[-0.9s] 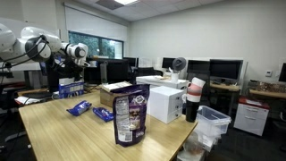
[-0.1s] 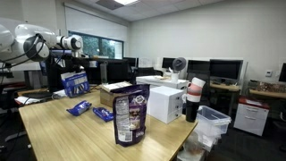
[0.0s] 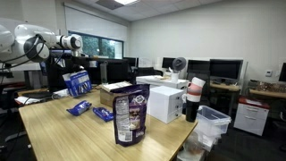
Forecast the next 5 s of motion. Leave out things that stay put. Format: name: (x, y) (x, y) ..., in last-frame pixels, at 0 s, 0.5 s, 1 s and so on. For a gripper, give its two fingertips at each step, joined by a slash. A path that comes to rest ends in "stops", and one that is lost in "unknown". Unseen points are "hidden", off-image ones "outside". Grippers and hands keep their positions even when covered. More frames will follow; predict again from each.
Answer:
blue cookie box: (78, 84) (79, 86) (80, 89) (82, 89) (85, 89) (85, 90) (86, 90) (87, 90) (88, 90) (89, 90) (90, 89)
gripper: (78, 78)/(77, 78) (79, 78)/(79, 78) (83, 82)/(83, 82) (86, 85)/(85, 85) (89, 85)/(89, 85) (89, 85)/(88, 85) (90, 85)/(89, 85) (97, 83)/(93, 83) (100, 79)/(95, 80) (100, 77)/(95, 77) (100, 73)/(95, 74)

